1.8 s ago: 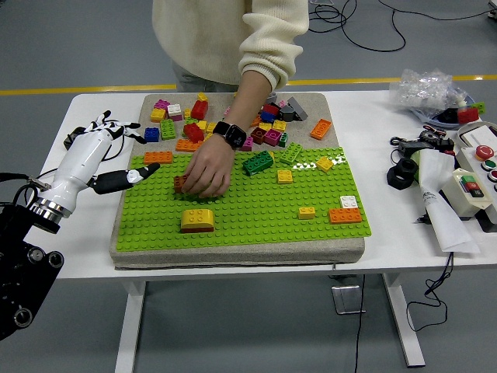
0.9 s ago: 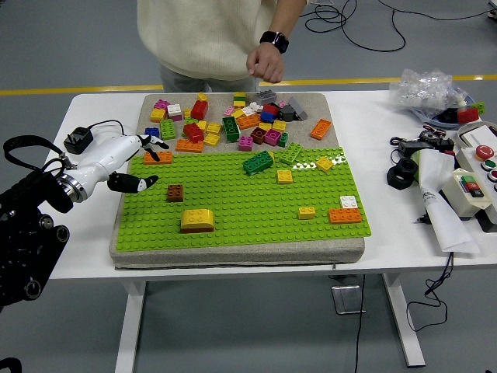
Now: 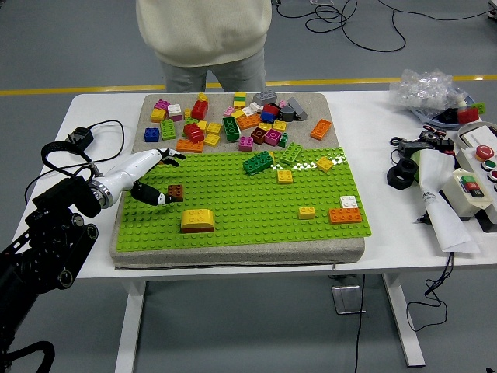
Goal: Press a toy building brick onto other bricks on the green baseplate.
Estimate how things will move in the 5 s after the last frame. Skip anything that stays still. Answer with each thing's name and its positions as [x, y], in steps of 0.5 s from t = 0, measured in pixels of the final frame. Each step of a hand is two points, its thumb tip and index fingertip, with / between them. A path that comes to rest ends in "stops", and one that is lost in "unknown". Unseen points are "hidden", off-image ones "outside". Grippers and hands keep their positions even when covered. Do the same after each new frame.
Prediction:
brown square toy brick: [175, 193] [175, 193] [175, 193] [175, 193] [175, 193] [175, 192] [175, 187] [175, 177] [177, 176] [182, 188] [188, 199]
white five-fingered robot hand: [175, 199]/[178, 166] [174, 202]/[175, 181] [175, 202]/[176, 184] [176, 202]/[177, 184] [177, 200]/[177, 184] [178, 198]/[176, 183] [177, 194]/[174, 178] [176, 185]/[174, 168] [178, 184]/[179, 167] [182, 196]/[184, 179] [188, 208]/[190, 190]

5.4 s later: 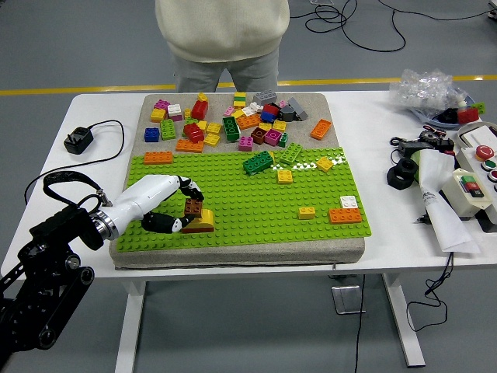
robot's left hand: [192, 205] [195, 207] [195, 210] [196, 212] [195, 213] [195, 213] [196, 214] [196, 212] stops

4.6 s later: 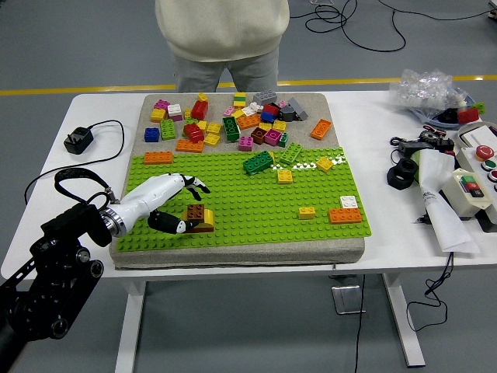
white five-fingered robot hand: [200, 221]/[200, 200] [199, 221]/[199, 199] [199, 221]/[199, 199] [198, 219]/[200, 196] [192, 221]/[197, 184] [198, 227]/[191, 200] [205, 230]/[194, 207] [206, 233]/[195, 209] stops

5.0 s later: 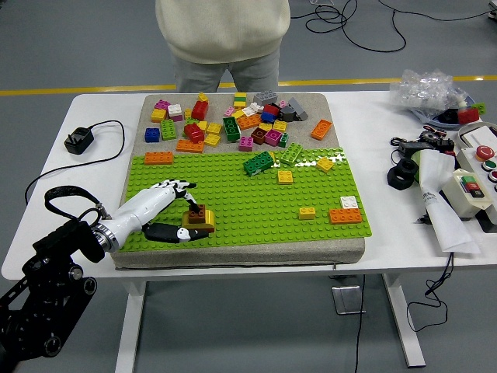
white five-fingered robot hand: [209, 234]/[198, 211] [206, 226]/[195, 203] [202, 209]/[192, 186] [180, 170]/[168, 138] [153, 136]/[139, 100] [141, 123]/[125, 89] [134, 118]/[119, 86] [135, 120]/[120, 88] [134, 106]/[120, 78] [134, 102]/[122, 77] [131, 96]/[119, 73]

